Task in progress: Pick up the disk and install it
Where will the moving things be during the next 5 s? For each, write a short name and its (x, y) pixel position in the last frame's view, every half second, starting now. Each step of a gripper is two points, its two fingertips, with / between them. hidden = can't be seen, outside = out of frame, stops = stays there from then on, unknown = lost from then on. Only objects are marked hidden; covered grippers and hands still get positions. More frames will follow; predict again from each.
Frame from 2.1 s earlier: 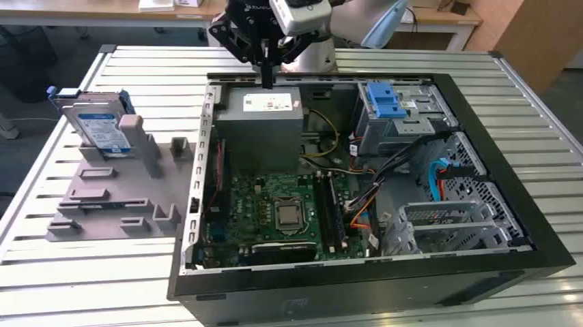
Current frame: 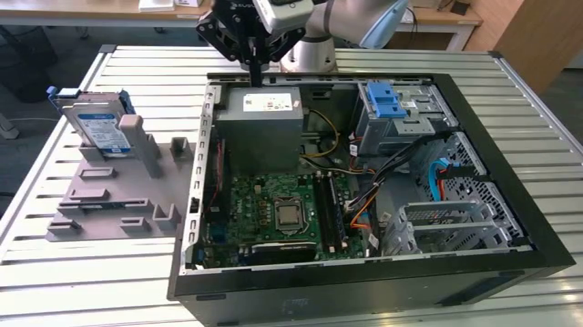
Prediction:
gripper: (260, 84)/(259, 84) (257, 84)/(256, 84) (254, 84)/(253, 84) (249, 83)/(249, 83) (246, 83)/(245, 83) (242, 83)/(241, 83) (239, 83)/(238, 83) (236, 82)/(235, 82) (233, 82)/(232, 82) (230, 82)/(229, 82) (228, 82)/(227, 82)

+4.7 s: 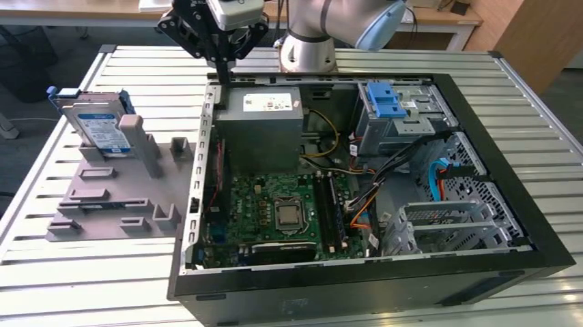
gripper: (229, 82)/(228, 82) (227, 82)/(226, 82) (224, 82)/(224, 82) (221, 81)/(220, 81) (217, 81)/(217, 81) (214, 81)/(214, 81) (208, 80)/(208, 80) (200, 80)/(200, 80) (197, 80)/(196, 80) (193, 79)/(192, 79) (189, 79)/(189, 79)

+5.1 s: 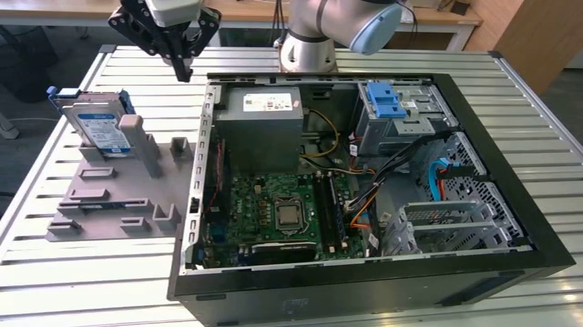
gripper: (188, 79)/(188, 79) (185, 79)/(185, 79) (180, 79)/(179, 79) (176, 78)/(176, 78) (172, 78)/(172, 78) (169, 78)/(168, 78) (164, 78)/(163, 78) (160, 77)/(159, 77) (156, 77)/(155, 77) (152, 76)/(152, 76) (149, 75)/(148, 75)

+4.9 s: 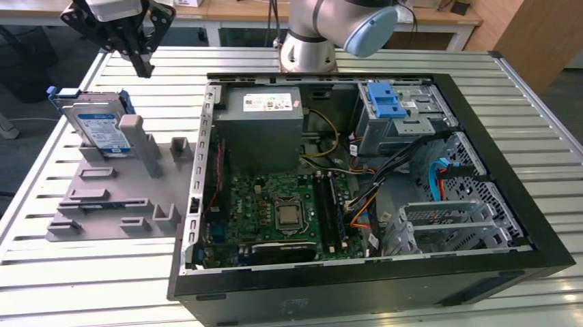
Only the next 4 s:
gripper: (149, 75)/(149, 75) (146, 74)/(146, 74) (143, 73)/(143, 73) (140, 73)/(140, 73) (137, 72)/(136, 72) (133, 72)/(133, 72) (129, 71)/(129, 71) stops

